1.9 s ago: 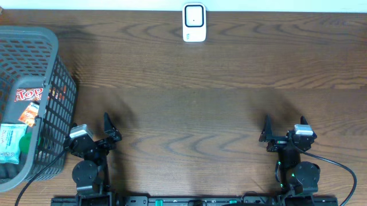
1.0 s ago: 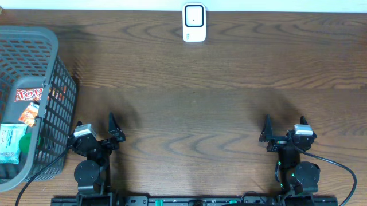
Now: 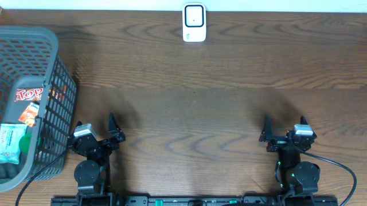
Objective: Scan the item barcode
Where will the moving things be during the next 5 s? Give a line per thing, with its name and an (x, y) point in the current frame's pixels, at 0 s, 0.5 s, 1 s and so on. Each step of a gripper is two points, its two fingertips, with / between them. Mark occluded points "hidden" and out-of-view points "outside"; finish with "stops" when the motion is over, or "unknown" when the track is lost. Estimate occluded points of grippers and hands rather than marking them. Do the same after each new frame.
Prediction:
robot's left gripper: (83, 123)/(111, 114) (83, 123)/(111, 114) (83, 123)/(111, 114) (84, 123)/(111, 114) (94, 119)/(124, 116) (104, 103)/(133, 98) (30, 94)/(58, 64) outside/(3, 96) (11, 155)/(22, 124) (26, 161)/(36, 133) (26, 157)/(36, 130)

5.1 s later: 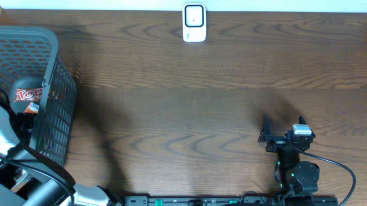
green-lidded white jar: hidden hidden hidden hidden hidden (22, 70) (112, 71) (162, 93) (168, 102) (178, 105) (177, 105)
robot's left gripper: (25, 159)/(35, 131) (34, 164)/(42, 136) (33, 162)/(41, 134) (38, 159)/(45, 141) (16, 145)/(22, 124) (12, 89)/(10, 63) (116, 81)/(129, 61) (151, 103)/(167, 90) (160, 110)/(176, 99) (174, 113)/(188, 100) (158, 101)/(182, 84)

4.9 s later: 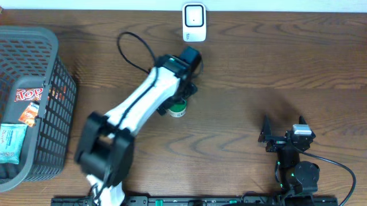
small orange packet: (30, 114) hidden hidden (30, 114) (30, 114) hidden hidden hidden (6, 102) hidden (177, 95)
robot's left gripper: (161, 110)/(183, 93) (81, 92)/(107, 66) outside/(7, 109) (10, 137)/(19, 106) (18, 127)/(32, 103) (25, 128)/(40, 106) (28, 124)/(39, 108) (26, 129)/(38, 113) (0, 100)/(9, 75) (100, 81)/(118, 65) (174, 91)/(194, 84)

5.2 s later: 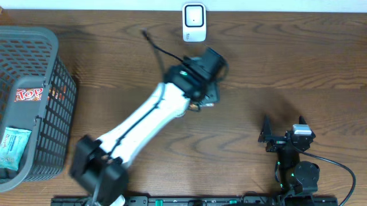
small orange packet: (201, 103) (206, 116) stops
light blue wipes pack: (13, 148) (13, 148) (13, 148) hidden hidden (13, 148) (12, 150) (9, 159) (7, 160) (8, 154) hidden
robot's left gripper: (192, 100)/(211, 96) (195, 117)/(214, 114) (167, 61)/(202, 59) outside/(24, 75) (5, 124)/(27, 96) (12, 129)/(37, 114) (10, 137)/(35, 125) outside/(20, 150) (7, 166)/(16, 160) (13, 159)/(14, 158) (24, 127)/(25, 127)

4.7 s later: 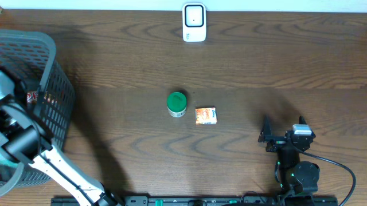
small orange packet: (206, 116) (206, 116) (206, 116) (206, 116) (206, 116) (206, 116) (200, 116) (196, 116) stops
light blue wipes pack: (8, 150) hidden hidden (171, 46) (229, 72) (247, 99) (234, 112) stops
grey plastic basket: (32, 111) (32, 106) stops
robot's left gripper: (16, 147)/(18, 146) (22, 115)/(24, 114) outside (128, 53)/(130, 52) (241, 86)/(242, 86) (248, 115)/(249, 115) (216, 115)/(236, 115) (204, 60)/(231, 67) outside/(25, 64) outside/(6, 79) (15, 103)/(26, 79)

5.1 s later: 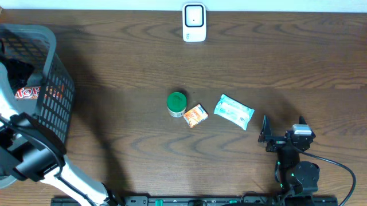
green-lidded white jar: (177, 105) (177, 105) (177, 105) (177, 105) (177, 105) (177, 105) (177, 105) (177, 105) (177, 105) (179, 105) (188, 104)
red Top snack bar: (38, 92) (38, 92) (38, 94) (25, 95) (29, 79) (140, 68) (212, 97) (181, 83) (149, 91) (161, 99) (175, 101)
robot's left gripper: (17, 101)/(27, 78) (24, 99)/(32, 77) (34, 102)/(40, 87) (31, 114)/(32, 113) outside (161, 65)/(162, 65) (214, 99)/(215, 99) (166, 72)/(167, 72) (146, 94)/(147, 94) (161, 99)/(162, 99) (168, 103)/(172, 102)

